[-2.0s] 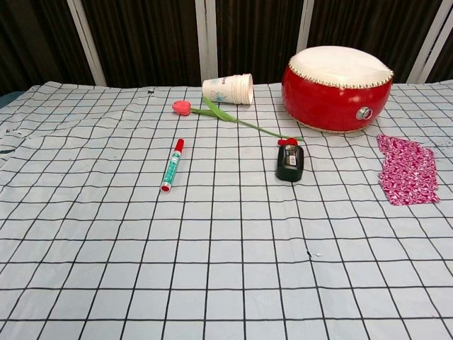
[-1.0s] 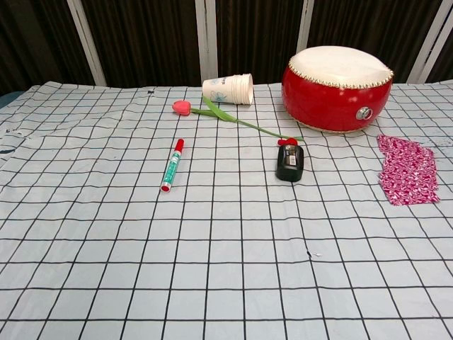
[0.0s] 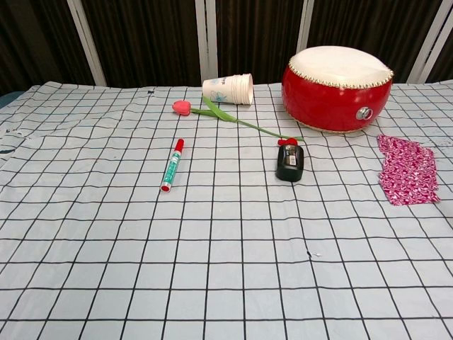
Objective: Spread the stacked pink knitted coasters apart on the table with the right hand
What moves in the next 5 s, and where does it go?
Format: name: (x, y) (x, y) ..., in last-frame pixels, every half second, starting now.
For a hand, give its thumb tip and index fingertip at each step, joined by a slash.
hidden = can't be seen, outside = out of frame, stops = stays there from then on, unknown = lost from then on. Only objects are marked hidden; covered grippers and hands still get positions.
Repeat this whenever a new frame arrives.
pink patterned coaster: (413, 192) (413, 192) (413, 192) (413, 192) (413, 192) (414, 192) (415, 193) (425, 202) (431, 211) stops
right robot hand: outside outside (452, 217)/(413, 182) (451, 224)/(403, 186) (452, 223)/(403, 186) (452, 224)/(405, 187) (452, 229)/(408, 192) (452, 238)/(419, 201) (452, 256)/(438, 220) (452, 253)/(445, 216) (452, 251)/(435, 213)

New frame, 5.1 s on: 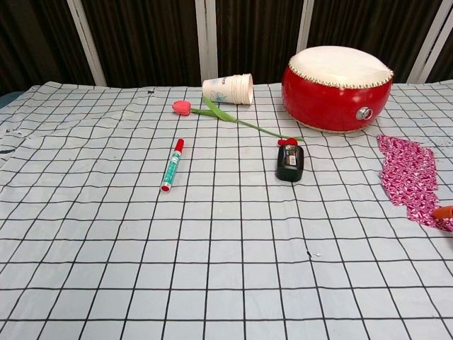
pink patterned coaster: (432, 213) (427, 214) (432, 232) (435, 239) stops
pink patterned coaster: (409, 191) (407, 190) (406, 190) (406, 190) (406, 190) (401, 190) (380, 193) (357, 198) (348, 200) stops
right robot hand: (452, 251)/(432, 213) (452, 252)/(427, 214) (452, 259)/(428, 220) (452, 246)/(423, 207) (452, 230)/(415, 193) (452, 226)/(407, 191) (436, 226)/(385, 194) (411, 229)/(360, 197) (404, 211)/(355, 178) (415, 184)/(369, 149) (452, 171)/(406, 135)

